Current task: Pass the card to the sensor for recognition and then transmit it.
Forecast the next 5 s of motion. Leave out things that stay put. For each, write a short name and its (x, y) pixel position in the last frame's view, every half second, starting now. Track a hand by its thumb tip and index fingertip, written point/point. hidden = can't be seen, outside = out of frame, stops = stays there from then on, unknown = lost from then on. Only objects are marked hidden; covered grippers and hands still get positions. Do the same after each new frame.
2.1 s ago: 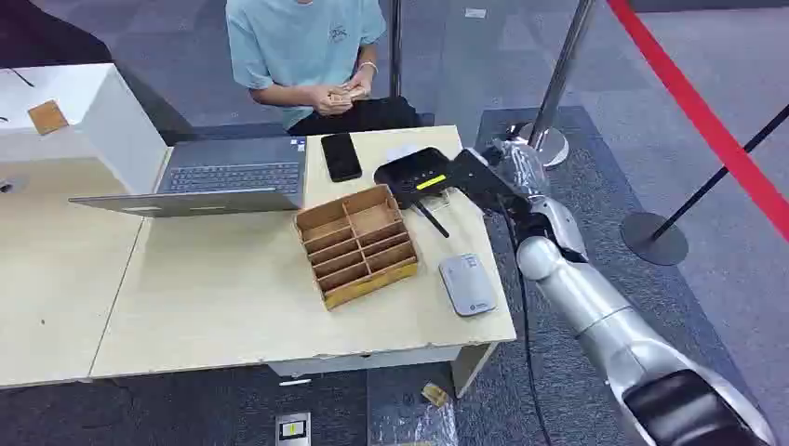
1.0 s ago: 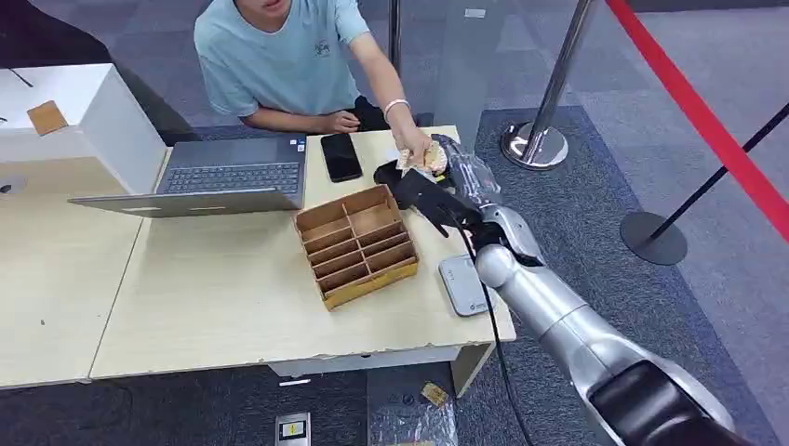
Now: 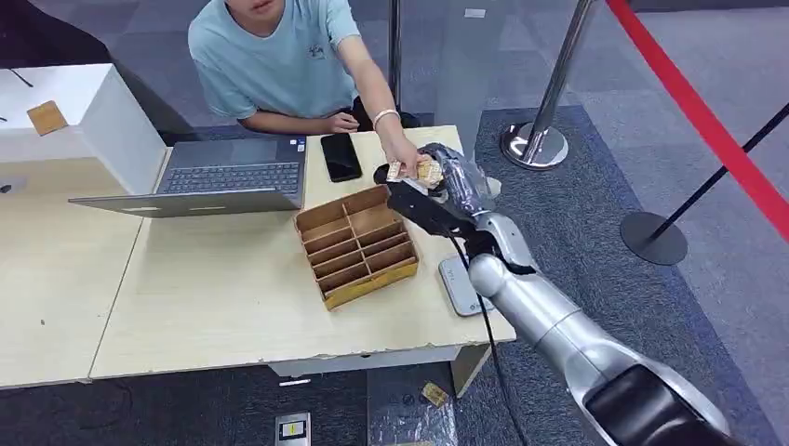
small tan card: (429, 174) (425, 187) (431, 200) (460, 229) (489, 256) (497, 262) hidden (489, 246) (479, 211) (471, 184) (409, 129)
gray card reader: (467, 285) (467, 285) (467, 285) (467, 285) (467, 285) (463, 280) (456, 272) stops
robot hand: (432, 189)/(420, 152) (428, 197)/(422, 173) (435, 210)/(432, 190) (464, 237)/(462, 219) (491, 262)/(490, 248) (498, 277)/(497, 263) (498, 276)/(500, 262) (500, 247)/(506, 229) (491, 201)/(495, 181) (465, 151)/(469, 131) (425, 137)/(422, 109)
human hand on the left: (351, 117)/(357, 124) (350, 117)/(357, 124) (360, 101)/(370, 109) (366, 94)/(379, 102) (367, 98)/(379, 106) (369, 99)/(381, 107) (370, 97)/(381, 106) (372, 94)/(381, 103) (369, 88)/(375, 81) (392, 105)/(403, 118) (403, 130)/(415, 145)
human hand on the right: (412, 170)/(430, 166) (396, 141)/(393, 143) (370, 101)/(372, 108) (362, 88)/(370, 97) (369, 96)/(376, 104) (373, 97)/(379, 105) (376, 96)/(381, 104) (378, 93)/(381, 103) (376, 93)/(375, 106) stops

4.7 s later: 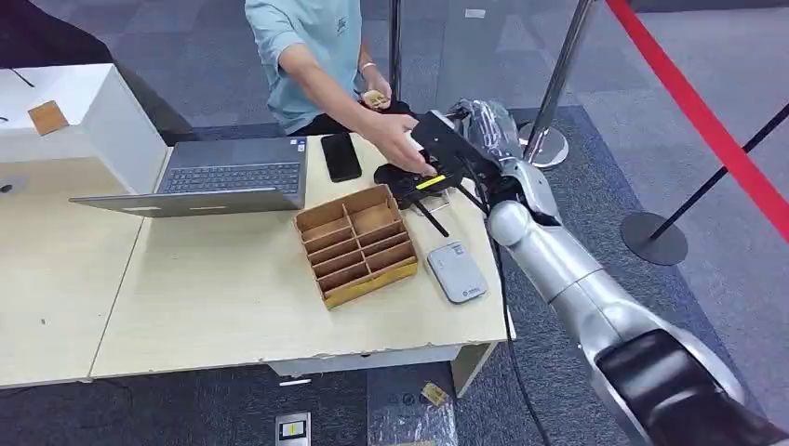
small tan card: hidden (409, 129) (389, 119) (368, 109) (336, 109) (331, 171) hidden hidden hidden hidden hidden
robot hand: (448, 131)/(451, 113) (409, 140)/(402, 106) (396, 157)/(384, 123) (384, 173)/(366, 140) (379, 178)/(364, 144) (383, 184)/(378, 162) (389, 190)/(389, 151) (392, 207)/(382, 165) (391, 223)/(384, 185) (391, 232)/(381, 194) (390, 237)/(380, 206)
human hand on the left: (417, 126)/(434, 171) (394, 133)/(402, 128) (369, 118)/(375, 121) (344, 102)/(348, 115) (324, 99)/(331, 110) (328, 159)/(327, 173) (365, 215)/(360, 229) (382, 243)/(377, 257) (345, 190)/(340, 203) (276, 138)/(266, 149) (261, 127)/(251, 138)
human hand on the right: (374, 94)/(372, 106) (374, 95)/(371, 107) (370, 98)/(363, 110) (367, 102)/(355, 113) (353, 100)/(345, 108) (357, 111)/(348, 122) (359, 119)/(348, 128) (360, 120)/(348, 128) (359, 119)/(348, 127) (357, 109)/(345, 117) (356, 107)/(344, 115)

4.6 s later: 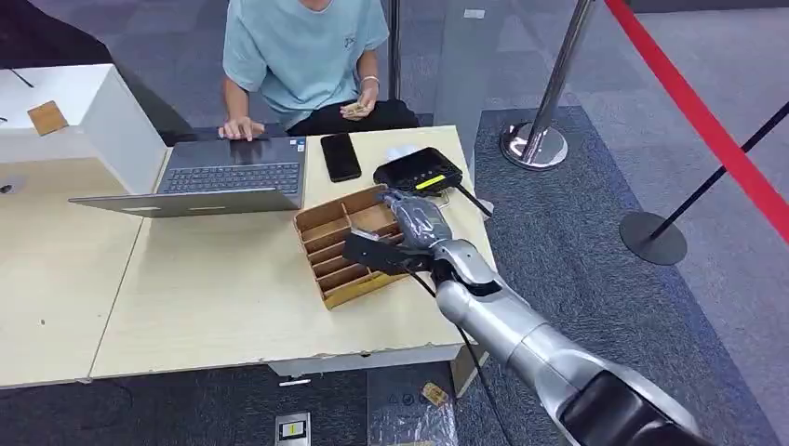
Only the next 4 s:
robot hand: (391, 233)/(380, 196) (390, 239)/(380, 208) (389, 244)/(380, 221) (389, 236)/(382, 216) (392, 206)/(387, 186) (394, 177)/(392, 156) (394, 160)/(390, 131) (388, 163)/(379, 113) (383, 165)/(368, 96)
human hand on the left: (261, 128)/(250, 139) (261, 127)/(251, 137) (260, 126)/(251, 135) (272, 120)/(264, 131) (303, 105)/(296, 122) (333, 90)/(328, 114) (353, 82)/(350, 107) (357, 84)/(357, 104) (361, 87)/(364, 101)
human hand on the right: (356, 107)/(344, 115) (356, 107)/(343, 115) (356, 107)/(343, 115) (357, 107)/(345, 114) (360, 105)/(351, 114) (363, 104)/(357, 114) (365, 100)/(361, 111) (366, 92)/(364, 104) (366, 83)/(367, 98)

